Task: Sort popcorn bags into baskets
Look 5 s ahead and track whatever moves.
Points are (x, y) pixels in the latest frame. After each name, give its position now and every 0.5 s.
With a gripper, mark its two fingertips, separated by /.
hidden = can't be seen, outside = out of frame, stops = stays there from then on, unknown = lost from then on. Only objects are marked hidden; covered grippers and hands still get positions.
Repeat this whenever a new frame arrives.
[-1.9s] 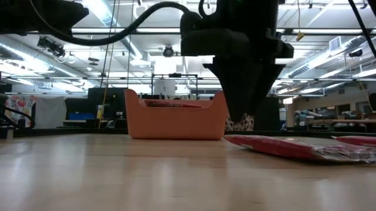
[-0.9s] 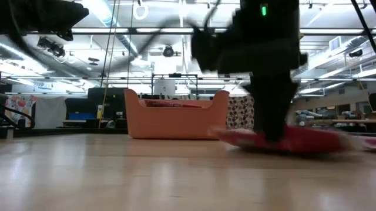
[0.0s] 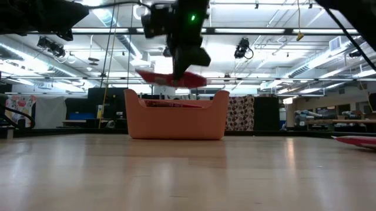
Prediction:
red popcorn bag: (173, 79) (172, 97) (175, 103) stops
red popcorn bag: (370, 142) (370, 142) (370, 142) (370, 142) (370, 142) (371, 143) (363, 139) (296, 105) (206, 66) (186, 70) (184, 95)
robot's left gripper: (87, 10)/(83, 6) (87, 12)/(83, 9) (90, 16)/(87, 13) stops
robot's right gripper: (177, 77)/(177, 76) (176, 94)/(176, 93) (187, 78)/(190, 74) (268, 70)/(275, 70) outside outside outside (268, 83)/(269, 84) (191, 56)/(191, 56) (182, 64)/(182, 64) (184, 81)/(185, 79)

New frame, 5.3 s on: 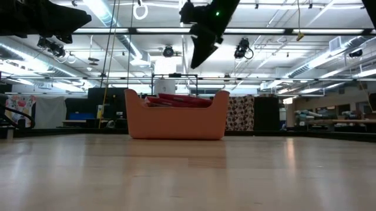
red popcorn bag: hidden hidden hidden hidden hidden (364, 126) (307, 100) (227, 81) (187, 94) stops
robot's right gripper: (192, 67)/(195, 66) (281, 74)/(292, 75) outside outside outside outside (284, 86)/(285, 86) (212, 64)/(212, 64) (188, 94)/(189, 93) (203, 82)/(208, 80) (243, 80)/(248, 83)

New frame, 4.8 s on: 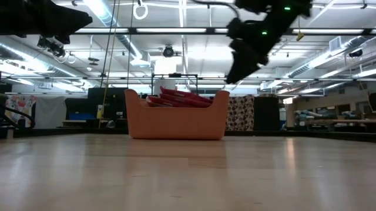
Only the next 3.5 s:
robot's left gripper: (91, 19)/(89, 16) (91, 22)/(89, 18) (92, 22)/(89, 18) (93, 33)/(92, 31) stops
robot's right gripper: (226, 83)/(231, 82) (261, 78)/(265, 83) (276, 78)/(279, 83) (290, 65)/(296, 71) (289, 61)/(294, 67) stops

